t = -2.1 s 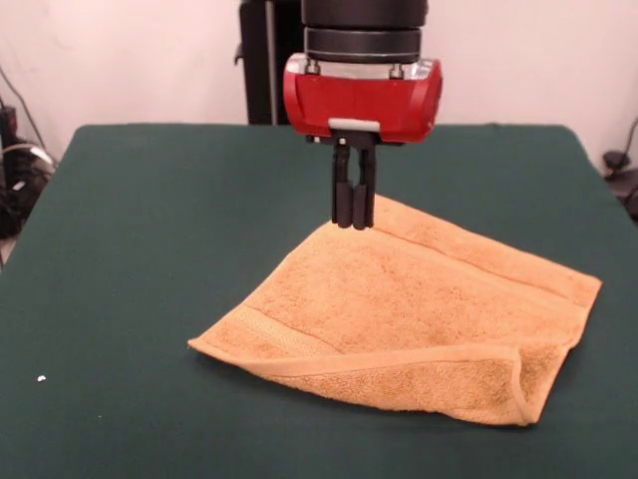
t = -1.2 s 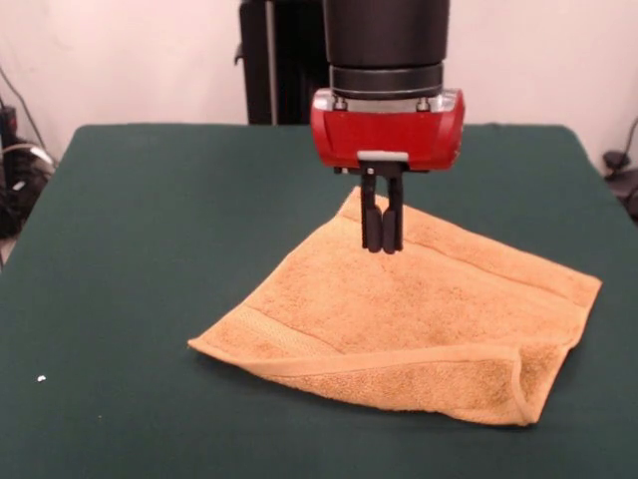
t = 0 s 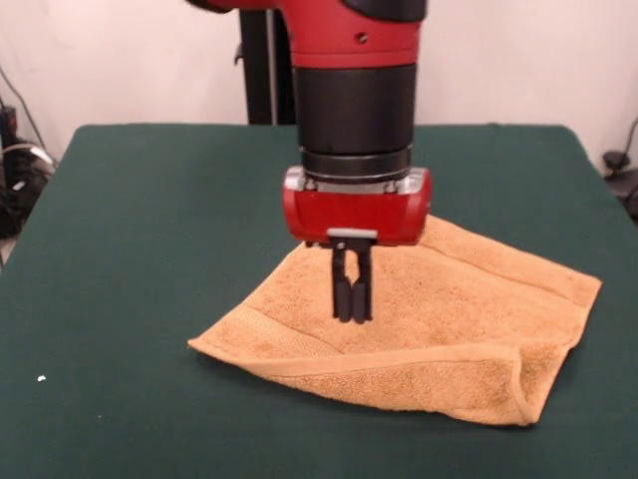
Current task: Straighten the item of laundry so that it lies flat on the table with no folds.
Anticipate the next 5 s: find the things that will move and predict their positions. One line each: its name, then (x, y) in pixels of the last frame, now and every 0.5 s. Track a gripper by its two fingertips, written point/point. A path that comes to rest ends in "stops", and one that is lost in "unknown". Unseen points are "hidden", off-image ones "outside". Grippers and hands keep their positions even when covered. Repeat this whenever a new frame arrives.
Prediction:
gripper: (363, 311)/(363, 311) (312, 337)/(312, 337) (339, 358)/(339, 358) (375, 371)/(375, 371) (367, 358)/(367, 358) (335, 330)/(335, 330) (294, 318)/(294, 318) (266, 308)/(266, 308) (267, 314)/(267, 314) (275, 327)/(275, 327) (275, 330)/(275, 330)

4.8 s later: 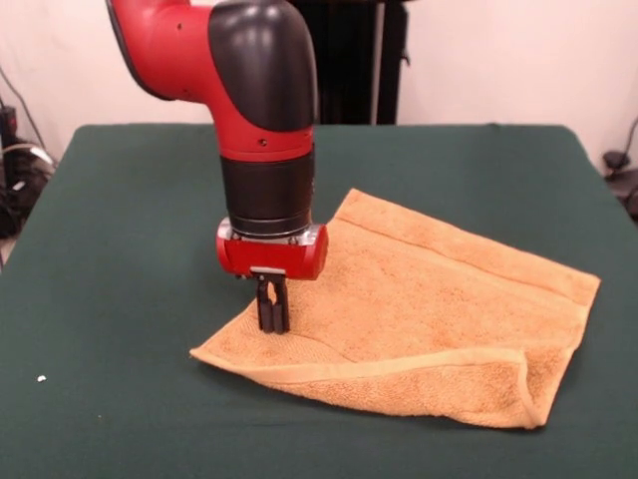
gripper: (275, 330)/(275, 330) (275, 330)/(275, 330) (291, 325)/(291, 325) (355, 314)/(355, 314) (365, 308)/(365, 308) (370, 313)/(370, 313) (377, 320)/(377, 320) (398, 327)/(398, 327) (447, 325)/(447, 325) (457, 303)/(457, 303) (452, 321)/(452, 321)

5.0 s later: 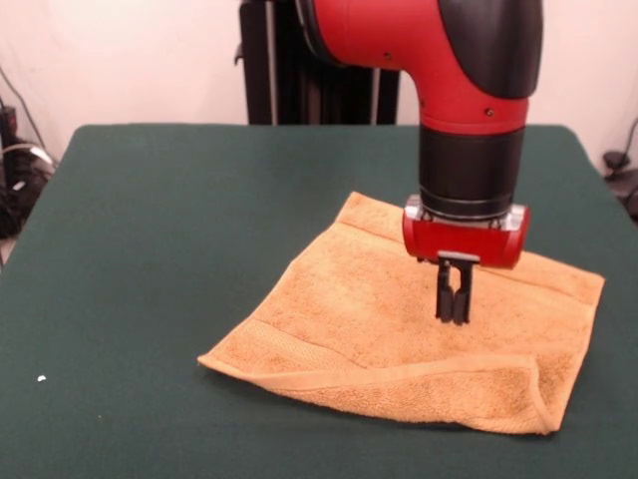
orange towel: (415, 323) (415, 323) (415, 325) (416, 330) (417, 332) (417, 334) (418, 337) (423, 346) stops
gripper: (452, 322)/(452, 322) (425, 356)/(425, 356) (424, 373)/(424, 373) (469, 388)/(426, 378) (470, 390)/(426, 380) (467, 393)/(423, 383) (443, 417)/(396, 406) (352, 440)/(303, 427) (319, 428)/(268, 415) (314, 339)/(258, 329) (293, 250)/(293, 250)

